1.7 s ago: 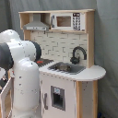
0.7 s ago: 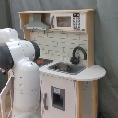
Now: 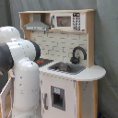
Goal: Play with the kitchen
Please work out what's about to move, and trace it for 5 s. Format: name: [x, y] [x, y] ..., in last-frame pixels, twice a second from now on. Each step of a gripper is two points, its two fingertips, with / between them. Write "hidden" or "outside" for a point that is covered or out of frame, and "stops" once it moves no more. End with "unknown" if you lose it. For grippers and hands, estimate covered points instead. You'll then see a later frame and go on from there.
white robot gripper: [7, 68]/[2, 74] [12, 65]/[5, 70] [16, 62]/[9, 66] [21, 60]/[14, 64] [25, 59]/[18, 64] [30, 59]/[22, 63] [35, 59]/[28, 63] [42, 60]/[34, 64] [48, 60]/[41, 64] [53, 61]/[45, 65] [55, 61]/[48, 65]

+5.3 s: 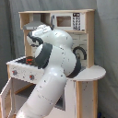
white robot gripper: [56, 62]/[49, 65] [56, 62]/[50, 66] [57, 62]/[50, 66] [57, 63]/[52, 67] [58, 65]/[53, 68] [58, 67]/[56, 68] [58, 67]/[56, 68] [53, 64]/[52, 65] [49, 61]/[48, 62] [46, 58]/[44, 59] [42, 56]/[40, 56]

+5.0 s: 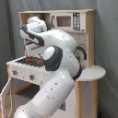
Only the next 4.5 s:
small silver metal pot: [46, 56] [41, 55] [35, 55] [32, 53] [31, 53] [29, 54] [29, 55] [29, 56] hidden hidden
white robot gripper: [42, 56]/[40, 56] [36, 55]/[35, 55] [30, 53]/[29, 54] [28, 52]/[26, 53] [26, 52]/[25, 52] [24, 53]/[23, 54] [24, 54]/[23, 55] [25, 55]/[23, 56] [25, 56]/[23, 56] [26, 56]/[23, 58]

